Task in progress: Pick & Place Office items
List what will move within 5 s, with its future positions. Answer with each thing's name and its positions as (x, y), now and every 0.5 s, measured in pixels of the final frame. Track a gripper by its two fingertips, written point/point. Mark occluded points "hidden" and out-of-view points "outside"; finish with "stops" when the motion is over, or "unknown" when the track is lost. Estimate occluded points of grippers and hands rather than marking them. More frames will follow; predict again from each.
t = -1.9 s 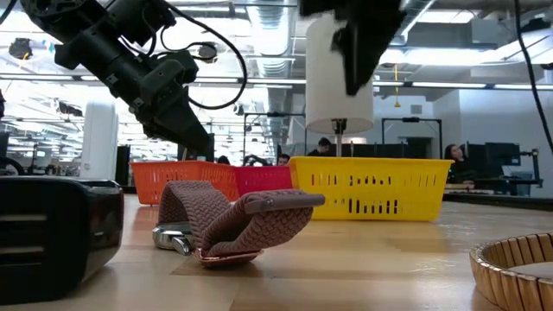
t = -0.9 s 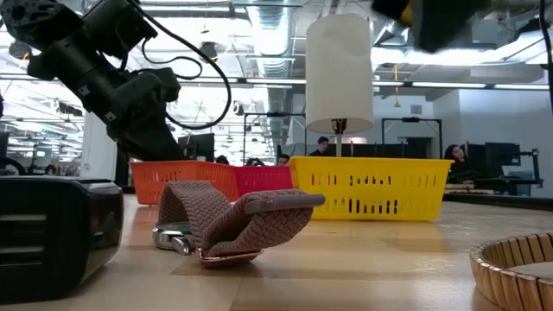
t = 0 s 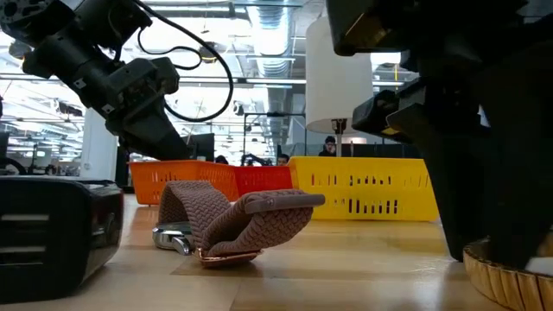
gold link watch band: (529, 273) (490, 208) (451, 143) (406, 99) (353, 130) hidden hidden hidden hidden hidden hidden
robot's left gripper: (185, 164)/(188, 155) (185, 162)/(188, 153) (185, 157)/(185, 146) (183, 150)/(181, 138) (189, 134)/(187, 118) (196, 123)/(193, 105) (198, 120)/(195, 101) (190, 94)/(179, 67) outside outside (148, 75)/outside
robot's right gripper: (512, 273)/(478, 265) (481, 217)/(480, 217) (462, 113)/(460, 114) (390, 82)/(390, 82) (334, 134)/(334, 134) (322, 162)/(321, 160) (343, 136)/(338, 135) (437, 90)/(421, 94) (446, 43)/(428, 56) (415, 65)/(403, 78) (413, 63)/(402, 76)

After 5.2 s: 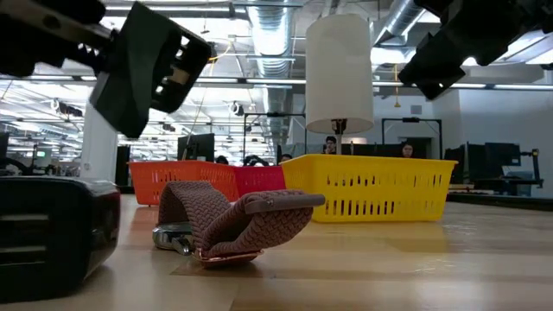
black power adapter: (54, 238) (47, 238) (76, 219) (196, 96) hidden hidden hidden hidden hidden hidden hidden
robot's left gripper: (124, 126)/outside (135, 235)/outside (113, 235)/(4, 250) (232, 80)/(216, 77) (201, 145)/(197, 146) (193, 177)/(189, 180) (205, 141)/(203, 140) (221, 45)/(215, 30) (220, 46)/(212, 30) (232, 34)/(227, 22) (236, 12)/outside
robot's right gripper: (413, 63)/(401, 76) (413, 63)/(401, 76) (413, 63)/(401, 77) (413, 64)/(401, 77) (413, 65)/(401, 77) (396, 73)/(387, 84) (366, 64)/(360, 74) (321, 70)/(317, 78) (293, 93)/(288, 102) (302, 79)/(293, 91) outside/(539, 68)

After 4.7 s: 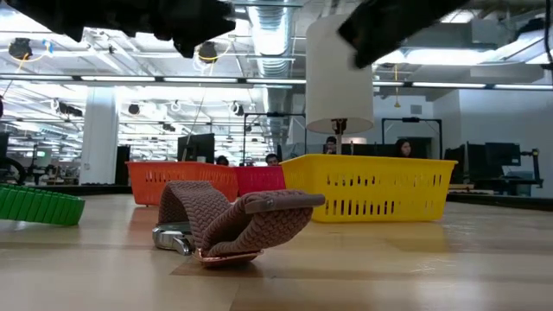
slim black stick-shaped item: hidden hidden hidden hidden hidden hidden hidden (506, 64) (384, 59) (311, 105) (283, 124)
robot's left gripper: (235, 25)/(231, 12) (236, 9)/outside (236, 7)/outside (236, 6)/outside (236, 6)/outside (236, 7)/outside (236, 7)/outside (236, 7)/outside (235, 6)/outside outside outside
robot's right gripper: (387, 43)/(358, 63) outside outside outside outside outside outside outside (376, 62)/(357, 61) (296, 99)/(293, 99) (267, 128)/(269, 129)

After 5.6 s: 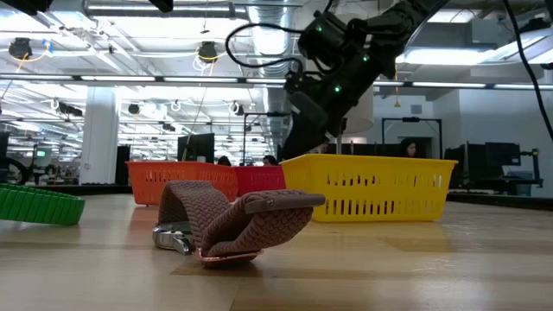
watch with pink braided strap: (232, 222) (232, 222) (232, 222) (232, 222) (232, 222) (232, 222) (216, 224) (225, 217) (259, 192) (318, 140) (377, 87)
yellow plastic basket: (369, 187) (369, 187) (369, 187) (369, 187) (369, 187) (369, 187) (374, 189) (395, 188) (414, 188) (417, 188) (421, 188)
robot's right gripper: (281, 155)/(287, 156) (282, 158)/(289, 159) (262, 123)/(271, 130) (253, 49)/(262, 86) outside/(239, 75) (180, 93)/(226, 143) (169, 212)/(227, 228) (186, 227)/(228, 235) (229, 186)/(230, 187) (308, 64)/(308, 64) (371, 60)/(371, 60)

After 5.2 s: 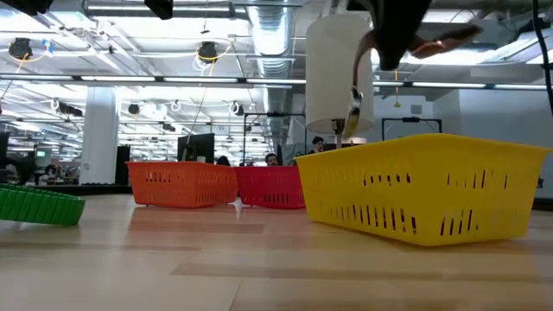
watch with pink braided strap: (400, 66) (408, 114) (397, 129) hidden hidden hidden hidden hidden hidden hidden hidden
robot's right gripper: (388, 71)/(388, 71) (415, 133)/(415, 133) (375, 142)/(374, 142) (376, 144)/(372, 145) (388, 137)/(378, 146) (411, 107)/(405, 120) (480, 64)/(466, 81) outside outside outside outside

